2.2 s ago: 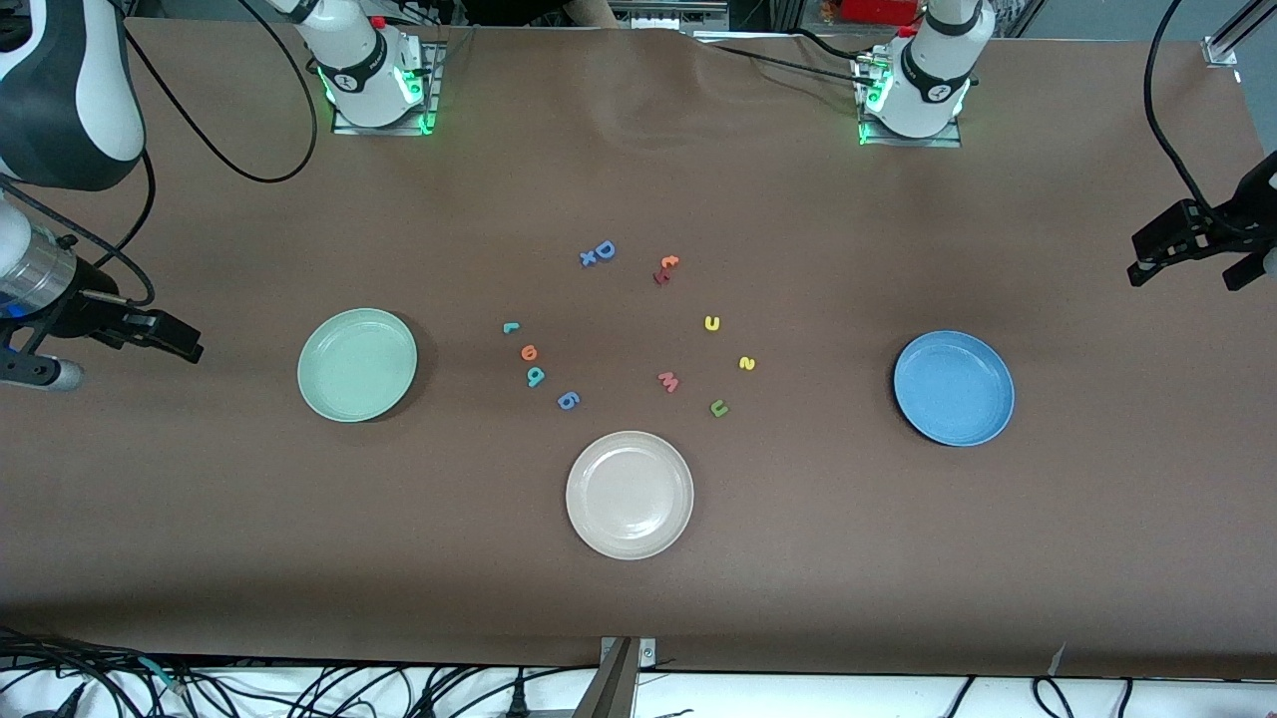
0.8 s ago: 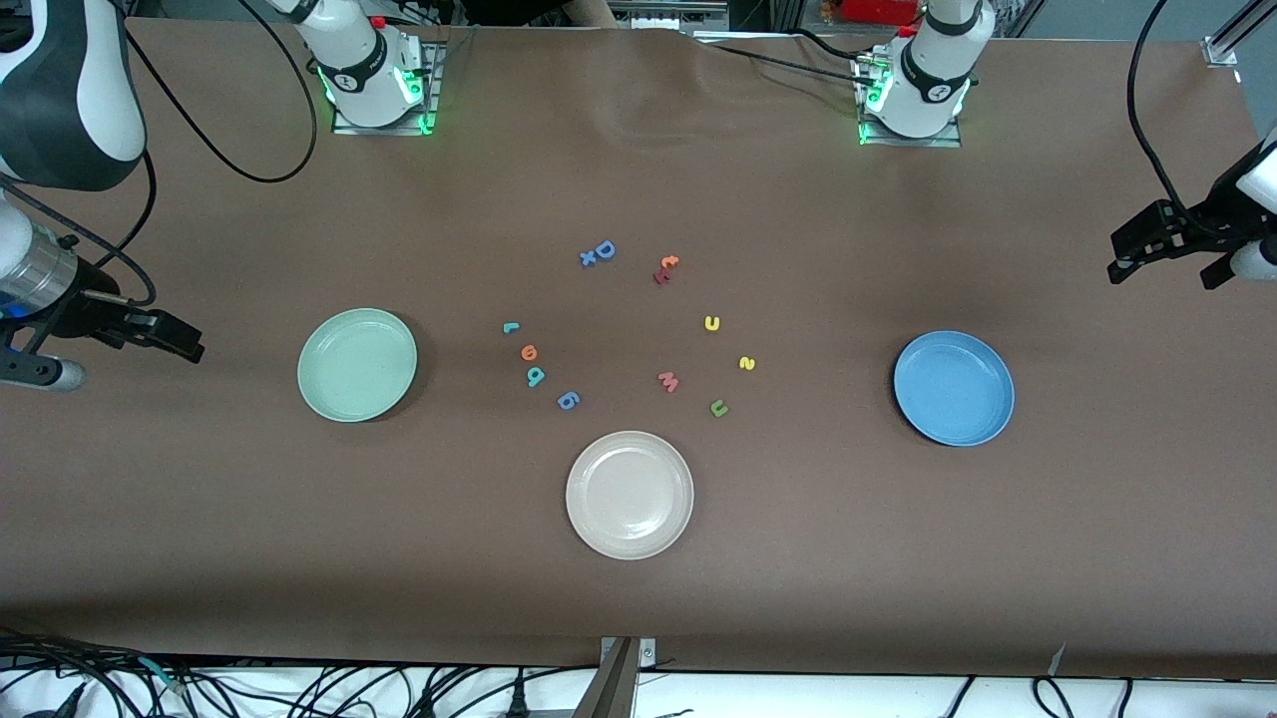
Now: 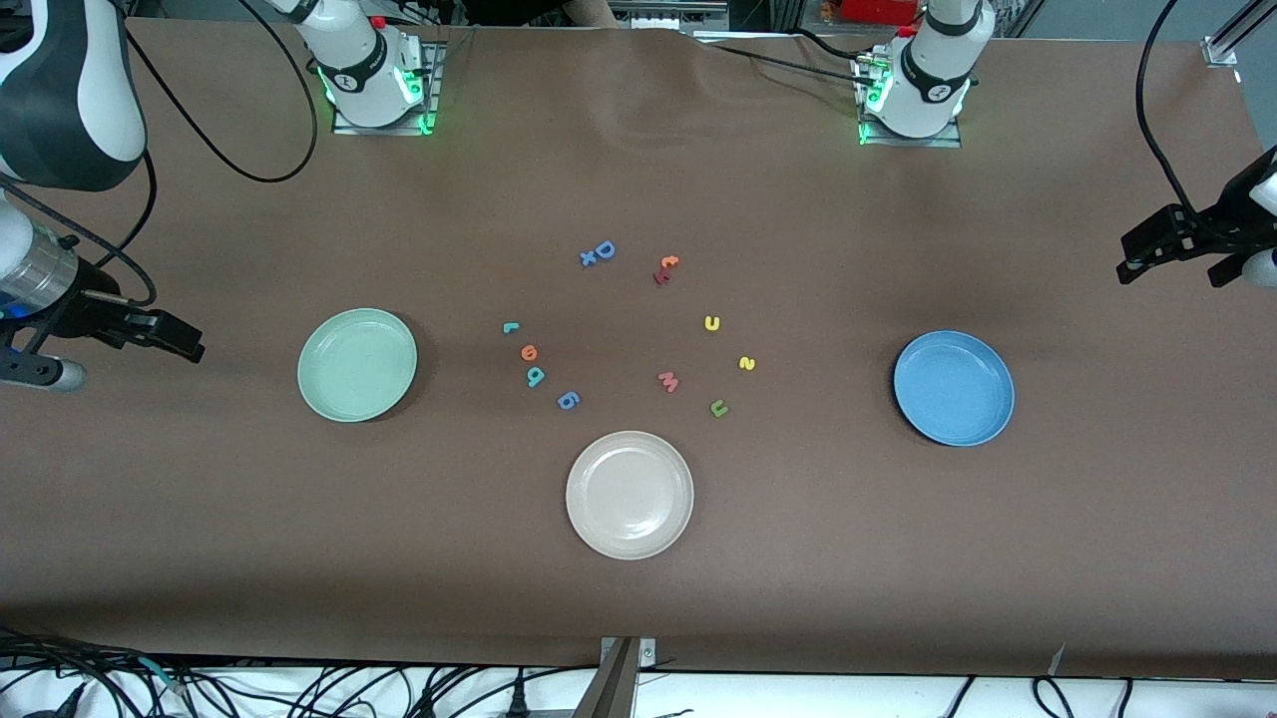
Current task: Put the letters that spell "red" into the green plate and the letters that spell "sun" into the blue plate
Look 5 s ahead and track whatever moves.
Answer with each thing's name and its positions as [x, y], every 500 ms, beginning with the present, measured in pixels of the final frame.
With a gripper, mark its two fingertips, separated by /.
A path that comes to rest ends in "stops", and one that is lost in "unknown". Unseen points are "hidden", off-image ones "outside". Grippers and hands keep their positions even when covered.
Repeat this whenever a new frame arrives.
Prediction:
robot's left gripper: [1121, 276]/[1207, 279] [1103, 271]/[1185, 275] [1083, 276]/[1159, 282] [1082, 276]/[1159, 282] [1078, 276]/[1155, 283] [1077, 276]/[1154, 283] [1070, 275]/[1147, 283] stops

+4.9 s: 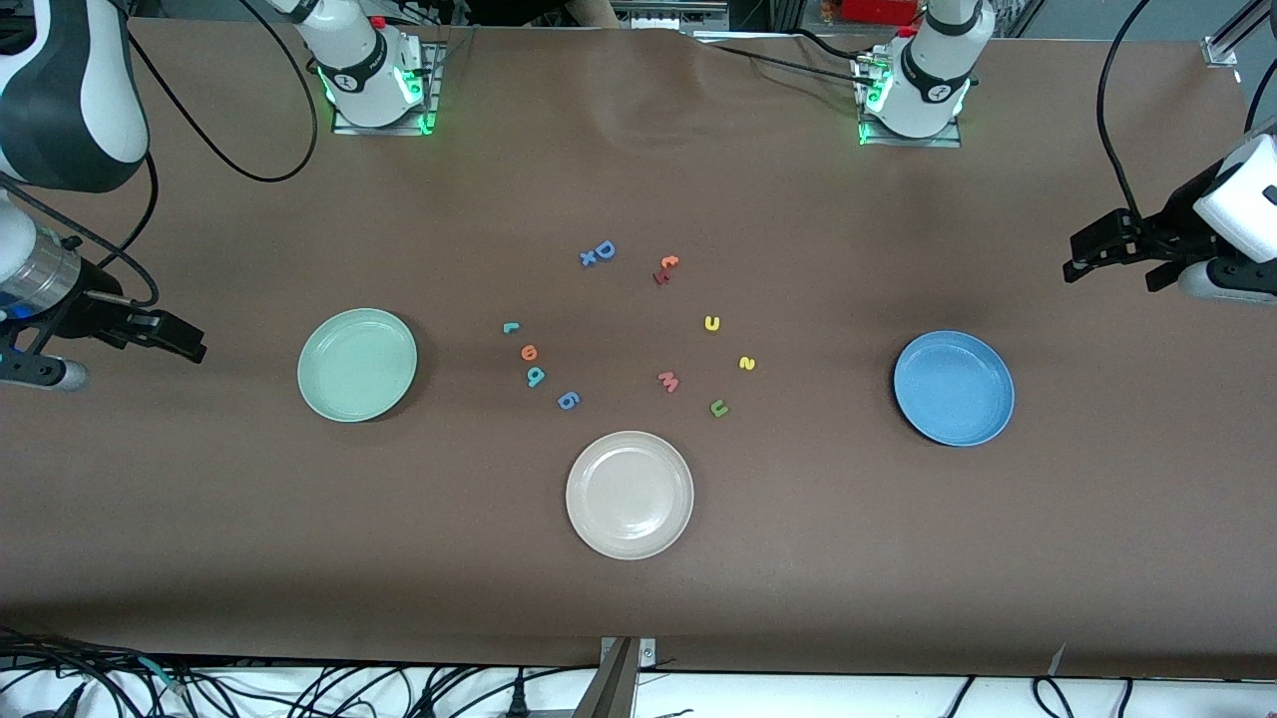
robot's left gripper: [1066, 274]/[1143, 283] [1066, 274]/[1143, 283] [1066, 274]/[1143, 283] [1066, 274]/[1143, 283] [1066, 274]/[1143, 283] [1066, 274]/[1143, 283] [1066, 274]/[1143, 283] [1027, 286]/[1100, 297] [932, 326]/[998, 342] [861, 342]/[923, 358] [788, 352]/[846, 365]
robot's right gripper: [130, 342]/[199, 355] [139, 343]/[208, 355] [167, 342]/[235, 354] [277, 324]/[337, 344] [448, 331]/[500, 352] [482, 352]/[533, 367] [494, 367]/[544, 377] [510, 368]/[558, 374] [508, 375]/[548, 379] [512, 375]/[551, 380] [520, 376]/[547, 381]

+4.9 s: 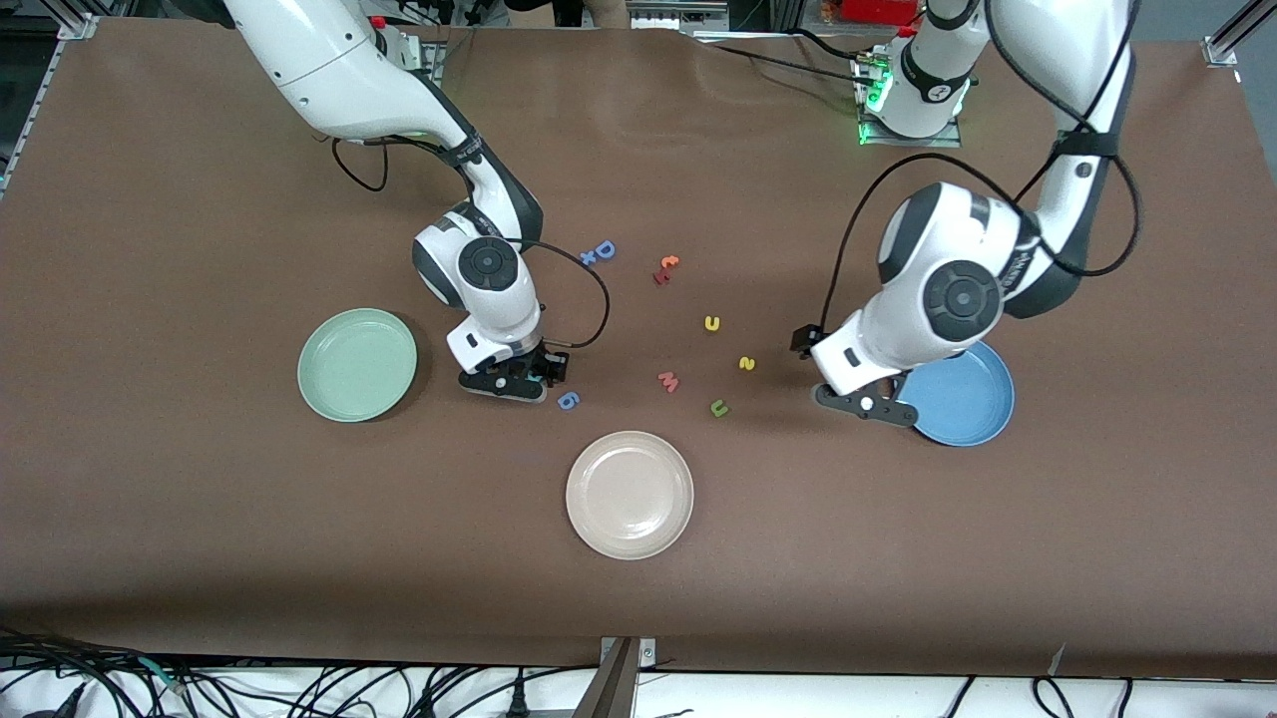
robot's left gripper: [804, 351]/[862, 366] [747, 354]/[803, 364] [737, 359]/[790, 367] [725, 357]/[776, 363] [725, 354]/[773, 360] [732, 355]/[770, 361] [728, 356]/[756, 359] [731, 358]/[749, 360] [732, 358]/[747, 360] [750, 371]/[765, 373] [814, 387]/[830, 390]
robot's right gripper: [514, 375]/[551, 381] [525, 378]/[541, 381] [517, 381]/[533, 385] [449, 389]/[465, 392] [339, 377]/[357, 378] [326, 369]/[342, 370] [312, 367]/[353, 370] [389, 348]/[442, 358] [470, 337]/[519, 352] [500, 340]/[547, 351] [503, 344]/[549, 354]

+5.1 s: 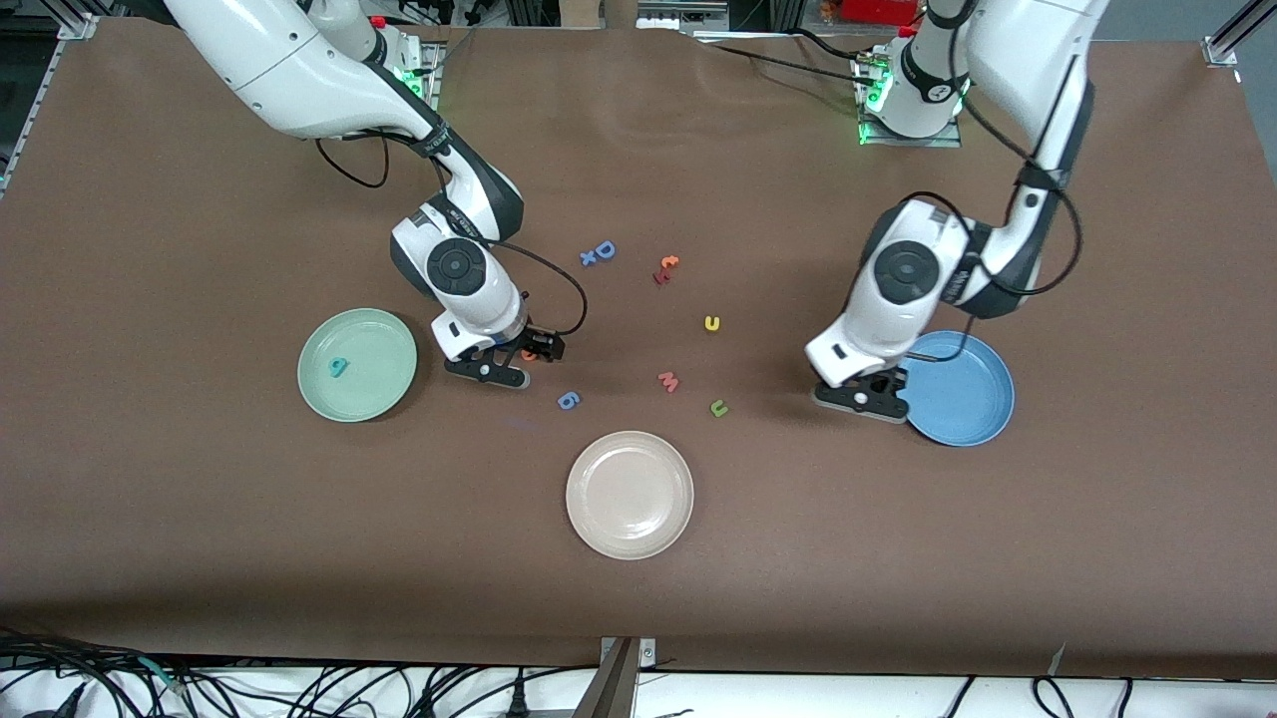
orange letter e: [529, 353] [529, 353] [529, 353] hidden hidden hidden hidden hidden [375, 369] stops
robot's left gripper: [835, 388]/[852, 392] [923, 386]/[939, 391] [951, 386]/[969, 391] [951, 385]/[991, 396] [914, 373]/[966, 387] [865, 365]/[917, 381] [795, 344]/[848, 357] [751, 325]/[804, 334] [704, 313]/[757, 321] [690, 301]/[740, 309] [688, 302]/[736, 310]
robot's right gripper: [504, 345]/[550, 355] [510, 351]/[541, 357] [517, 354]/[533, 358] [511, 360]/[526, 363] [467, 366]/[482, 370] [367, 364]/[384, 367] [363, 368]/[384, 370] [395, 344]/[447, 356] [468, 322]/[512, 343] [493, 310]/[535, 329] [493, 312]/[530, 327]

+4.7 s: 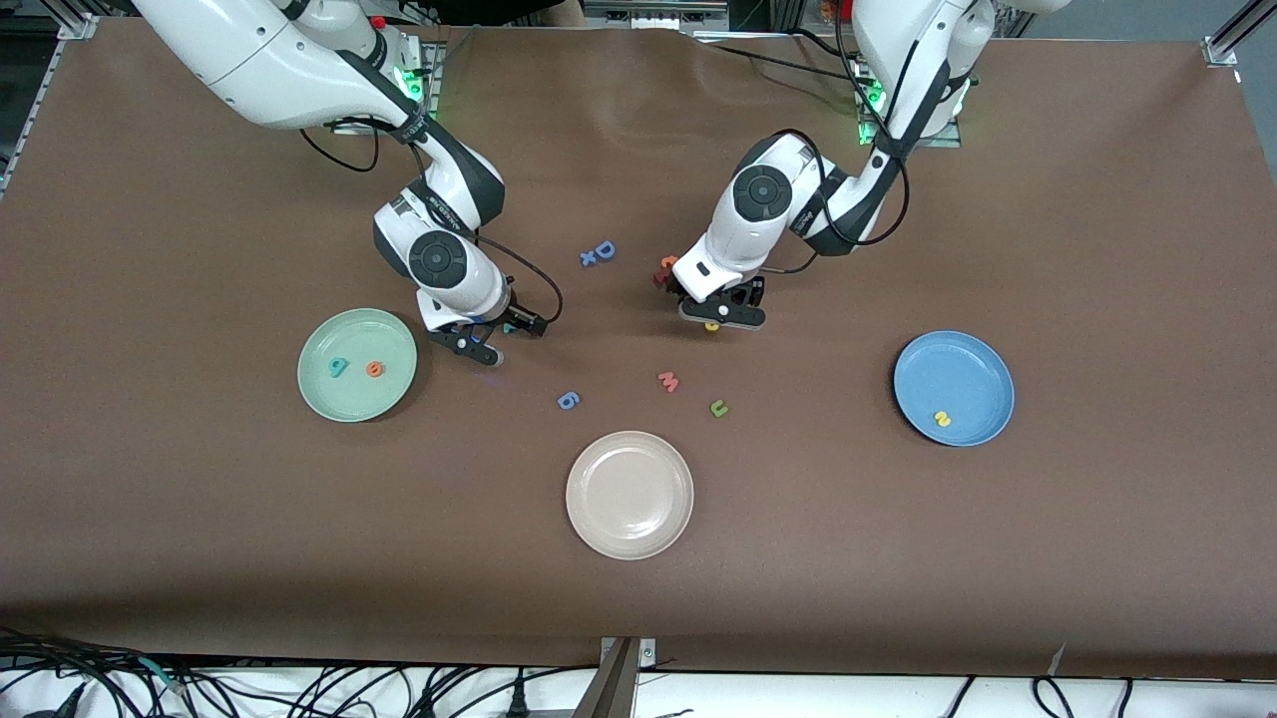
robot's left gripper: [683, 297]/[732, 305] [692, 306]/[741, 315] [694, 309]/[742, 318] [694, 314]/[740, 321] [699, 317]/[729, 321] [702, 318]/[724, 321] [704, 319]/[721, 321] [705, 319]/[719, 321] [731, 343]/[746, 344] [809, 358]/[825, 360] [900, 376]/[916, 382]
robot's right gripper: [492, 308]/[534, 327] [500, 316]/[523, 326] stops

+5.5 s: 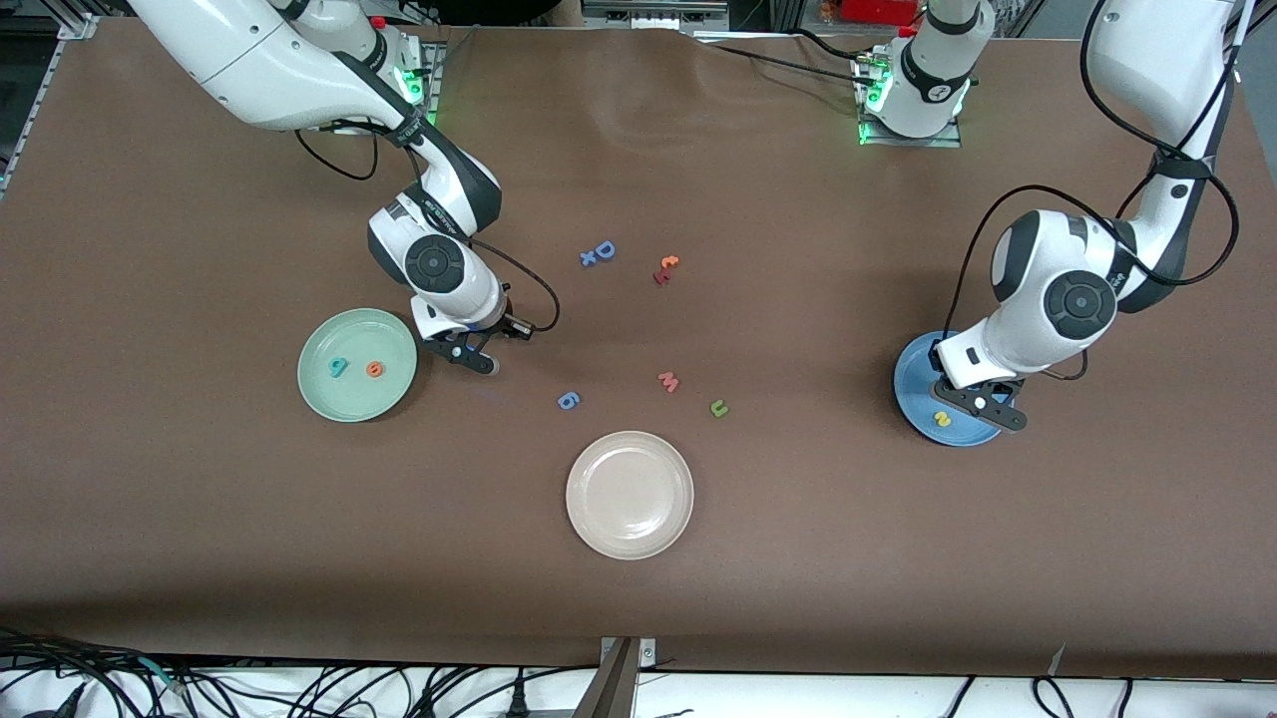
robot's left gripper: [945, 376]/[960, 383] [950, 378]/[967, 386] [933, 374]/[983, 394] [877, 374]/[930, 392] [815, 375]/[869, 385] [749, 378]/[803, 379] [726, 397]/[778, 397] [705, 403]/[757, 403] [707, 410]/[759, 409] [699, 406]/[750, 405] [700, 405]/[746, 404]
robot's right gripper: [505, 327]/[513, 330] [495, 329]/[503, 333] [416, 342]/[426, 345] [365, 349]/[377, 352] [332, 352]/[379, 364] [266, 353]/[325, 366] [231, 358]/[292, 370] [206, 357]/[268, 369] [177, 358]/[239, 373] [143, 362]/[208, 380] [120, 356]/[184, 372]

